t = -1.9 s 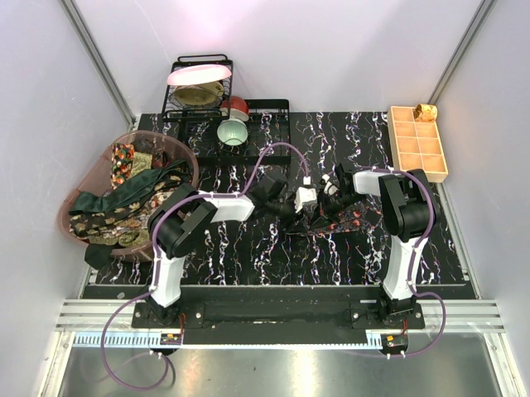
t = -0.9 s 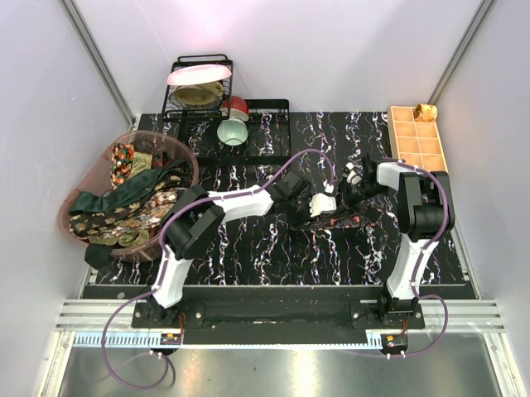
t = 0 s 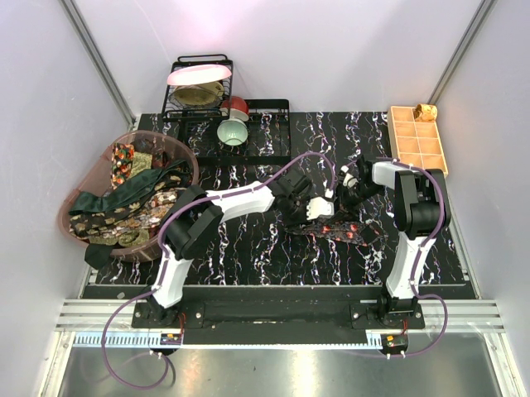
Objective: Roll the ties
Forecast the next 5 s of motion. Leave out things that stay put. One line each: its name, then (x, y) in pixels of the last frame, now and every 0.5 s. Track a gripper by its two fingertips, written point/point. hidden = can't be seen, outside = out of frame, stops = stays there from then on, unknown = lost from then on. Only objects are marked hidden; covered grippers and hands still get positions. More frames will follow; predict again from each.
dark floral tie: (338, 231) (333, 228) (332, 228) (332, 228) (331, 228) (331, 228) (331, 227) (330, 226) (331, 223) (331, 223) (328, 227)
robot's right gripper: (328, 222)/(328, 222) (308, 215)/(311, 218) (300, 223)/(304, 228) (300, 225)/(300, 225) (301, 225)/(301, 225) (303, 226)/(303, 226) (306, 226)/(306, 226) (309, 227)/(309, 227) (310, 228)/(310, 228) (311, 228)/(311, 228) (315, 214)/(322, 219)

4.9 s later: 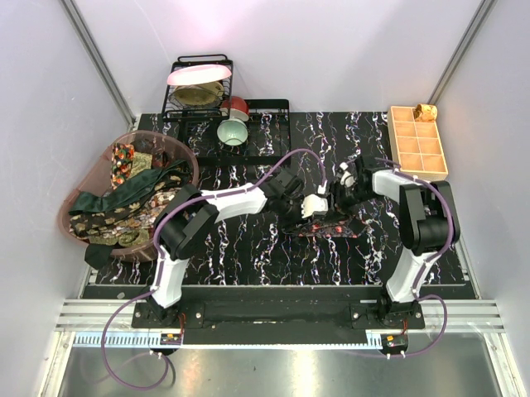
robot's right gripper: (316, 217)/(322, 221) (303, 217)/(310, 222) (303, 222)/(303, 222) (307, 225)/(307, 225) (308, 226)/(308, 226) (312, 221)/(319, 225) (304, 221)/(311, 226) (303, 224)/(310, 227) (304, 228)/(304, 228) stops

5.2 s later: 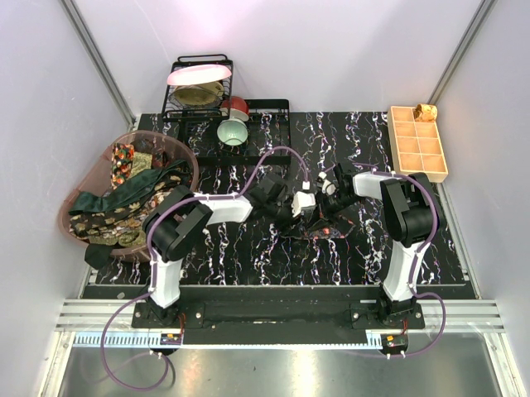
robot's right gripper: (307, 230)/(307, 230) (313, 221)/(320, 226) (303, 222)/(309, 226) (306, 228)/(306, 228) (310, 230)/(310, 230) (310, 231)/(310, 231) (314, 225)/(321, 230) (308, 225)/(312, 228) (311, 231)/(311, 231) stops

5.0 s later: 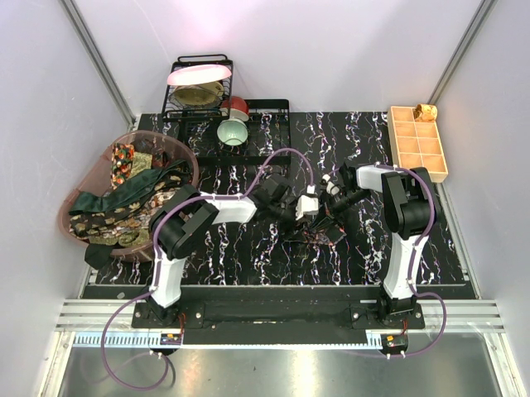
dark floral tie: (318, 232) (316, 228) (310, 228) (303, 228) (302, 227) (305, 228) (312, 229) stops
robot's left gripper: (306, 223)/(307, 240) (300, 225)/(301, 234) (295, 223)/(296, 232) (288, 216)/(292, 235) (295, 214)/(298, 236) (297, 222)/(299, 231) (301, 221)/(302, 232) (299, 217)/(302, 235) (302, 219)/(305, 242) (306, 220)/(307, 242) (305, 224)/(305, 235)
robot's right gripper: (312, 231)/(312, 231) (310, 224)/(317, 228) (304, 224)/(309, 227) (306, 227)/(306, 227) (307, 228)/(307, 228) (306, 226)/(309, 227) (310, 220)/(317, 224) (310, 226)/(310, 226) (315, 230)/(315, 230) stops

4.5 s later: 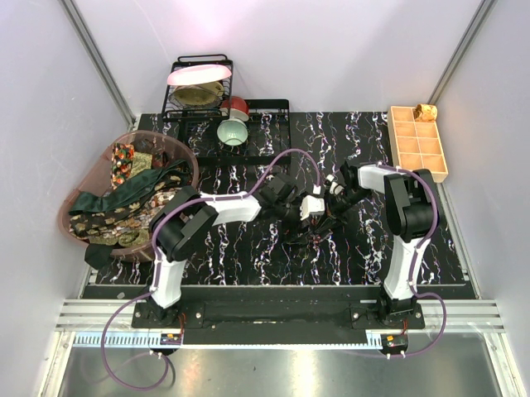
dark floral tie: (311, 229) (309, 229) (308, 229) (307, 229) (308, 228) (317, 214) (330, 194) (343, 175) (438, 136) (445, 149) (443, 144)
robot's left gripper: (306, 220)/(307, 242) (305, 224)/(305, 235) (300, 224)/(300, 235) (300, 224)/(300, 235) (300, 224)/(300, 235) (300, 224)/(300, 234) (288, 209)/(292, 233) (262, 178)/(273, 207) (258, 191)/(270, 216) (253, 205)/(265, 230) (253, 207)/(264, 231)
robot's right gripper: (316, 232)/(316, 232) (316, 230)/(317, 231) (316, 222)/(328, 231) (310, 219)/(318, 228) (308, 223)/(314, 231) (308, 225)/(308, 225) (315, 213)/(315, 213) (340, 183)/(340, 183) (448, 135)/(448, 135) (450, 150)/(450, 150) (453, 143)/(453, 143)

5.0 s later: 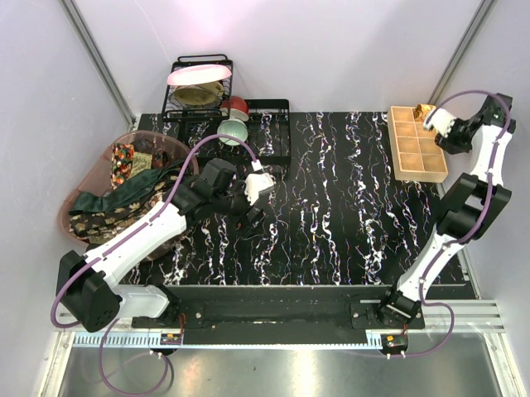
dark floral tie: (443, 144) (437, 152) (432, 160) (429, 162) (428, 162) stops
robot's right gripper: (453, 142)/(453, 142) (445, 157)/(445, 157) (444, 155)/(444, 155) (438, 161)/(438, 161) (437, 161)/(437, 161) (436, 162)/(436, 162) (435, 163)/(435, 163) (434, 168)/(434, 160) (434, 169)/(434, 155) stops

